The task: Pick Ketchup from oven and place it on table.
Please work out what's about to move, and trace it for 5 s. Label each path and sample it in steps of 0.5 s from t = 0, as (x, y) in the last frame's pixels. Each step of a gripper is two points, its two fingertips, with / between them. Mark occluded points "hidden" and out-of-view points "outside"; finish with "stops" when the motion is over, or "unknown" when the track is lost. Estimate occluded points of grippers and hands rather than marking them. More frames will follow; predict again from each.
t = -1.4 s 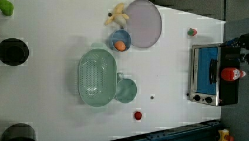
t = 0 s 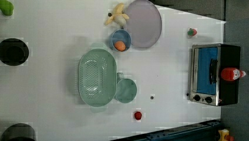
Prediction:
red ketchup bottle: (232, 74) (232, 74) (232, 74) (233, 75) (237, 74) (243, 77) hidden (219, 53) (183, 66) (176, 70) (167, 74)
black robot gripper: outside outside (238, 67)/(238, 85) (235, 68)/(237, 83) (237, 68)/(240, 83) (243, 70)/(246, 85) outside (210, 48)/(224, 60) (174, 65)/(188, 74) (167, 67)/(178, 77) (161, 69)/(170, 81)

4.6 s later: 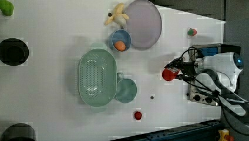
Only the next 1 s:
red ketchup bottle: (174, 70) (165, 76) (165, 76)
black robot gripper: (165, 68)/(175, 78) (161, 68)/(169, 81) (191, 43)/(200, 59)

